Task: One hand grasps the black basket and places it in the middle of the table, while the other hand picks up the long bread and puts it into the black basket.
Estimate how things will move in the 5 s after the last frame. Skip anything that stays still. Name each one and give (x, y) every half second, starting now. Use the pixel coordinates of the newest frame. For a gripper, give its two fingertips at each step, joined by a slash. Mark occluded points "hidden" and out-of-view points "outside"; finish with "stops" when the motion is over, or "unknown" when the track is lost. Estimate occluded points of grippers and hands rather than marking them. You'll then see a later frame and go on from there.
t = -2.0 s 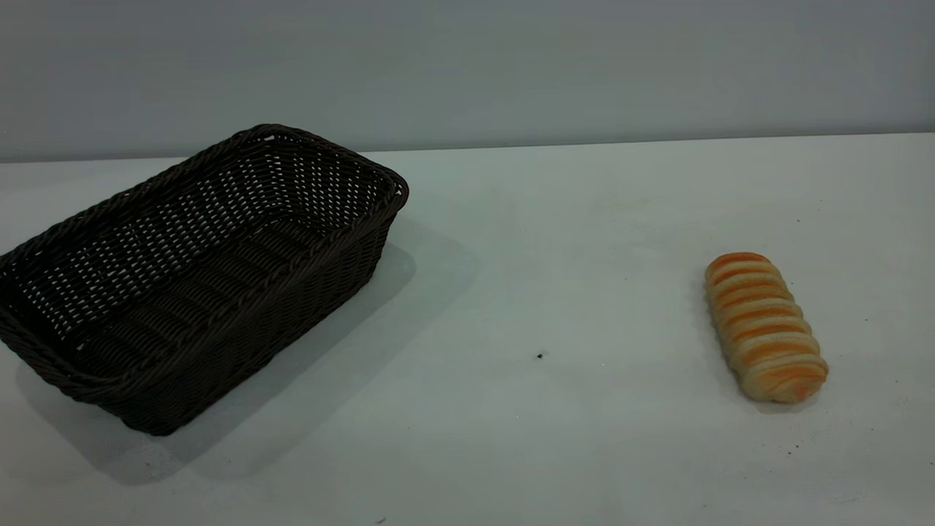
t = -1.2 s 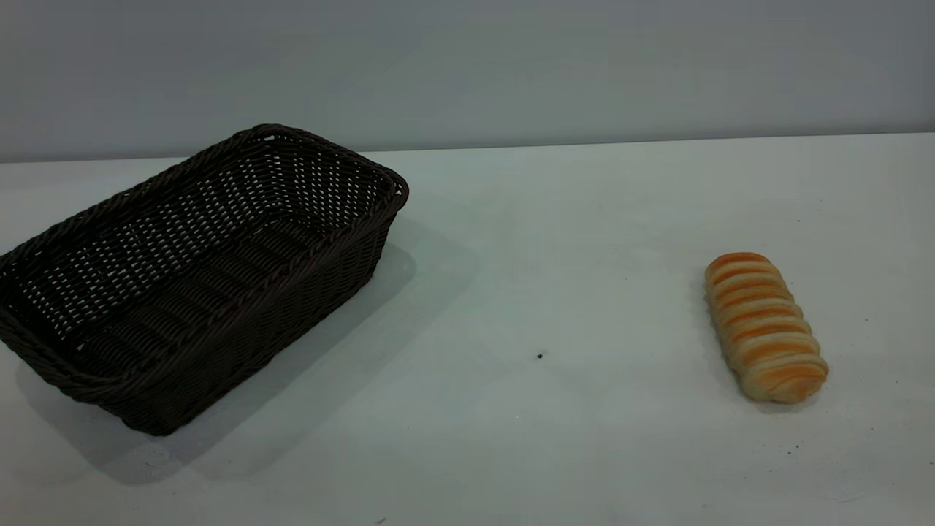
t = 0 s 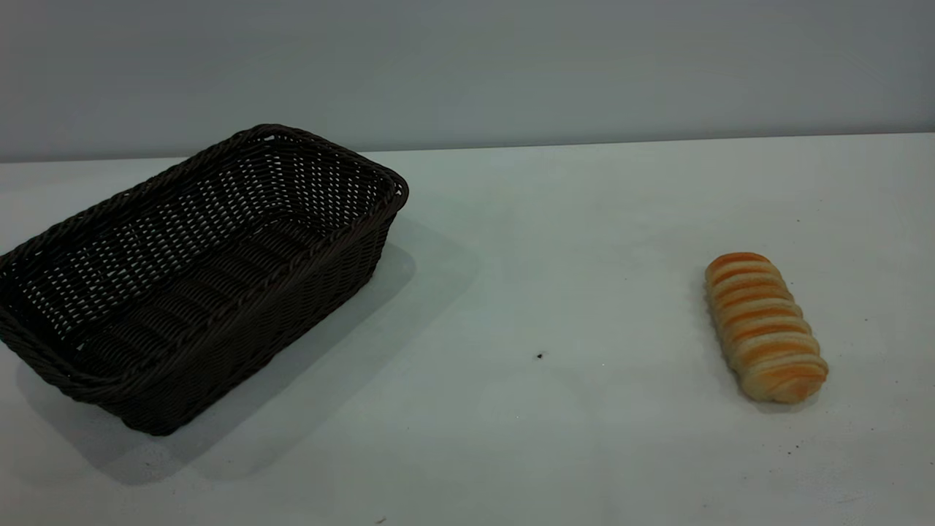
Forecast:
black wicker basket: (197, 279) (197, 279) (197, 279) (197, 279) (197, 279) (199, 279) (237, 278) (311, 294) (394, 303) (405, 313) (416, 311)
robot's left gripper: outside outside outside outside outside/(24, 298) outside/(63, 340) (55, 365)/(84, 352) (106, 343)/(126, 337) (219, 284)/(234, 281) (235, 294)/(250, 292) (234, 300)/(276, 289)
robot's right gripper: outside outside outside outside outside outside outside outside outside outside (798, 289)/(878, 273)

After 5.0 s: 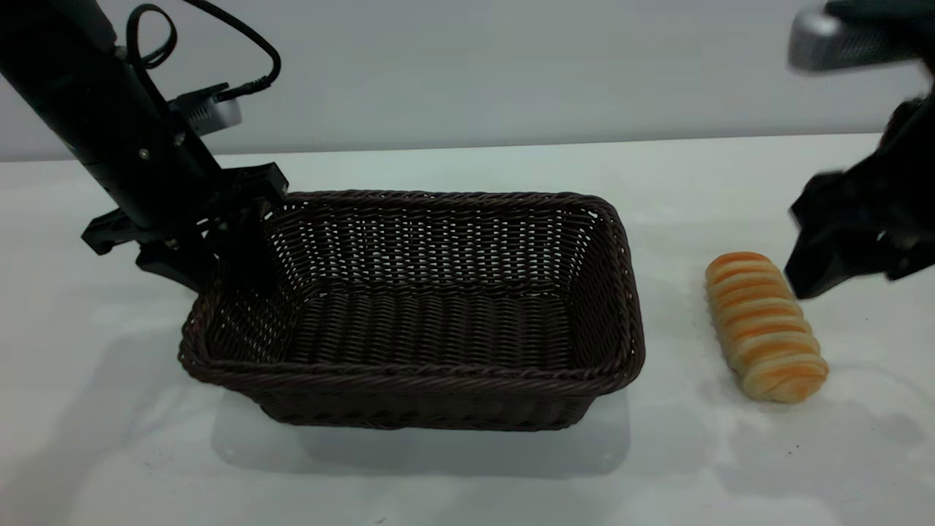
long striped bread: (765, 327) (766, 327) (773, 326) (771, 300) (748, 140) (635, 229) (523, 319) (513, 325) stops
robot's left gripper: (236, 298)/(275, 288) (216, 280)/(271, 269) (173, 132)/(231, 123) (161, 88)/(220, 77) (162, 87)/(220, 75) (162, 85)/(221, 73) outside outside outside outside outside
robot's right gripper: (803, 280)/(884, 264) (734, 316)/(804, 302) (753, 356)/(808, 347) (787, 335)/(791, 334) (759, 121)/(763, 121) (565, 187)/(569, 186) (528, 261)/(567, 241) (533, 216)/(587, 186) (715, 81)/(744, 61) outside outside

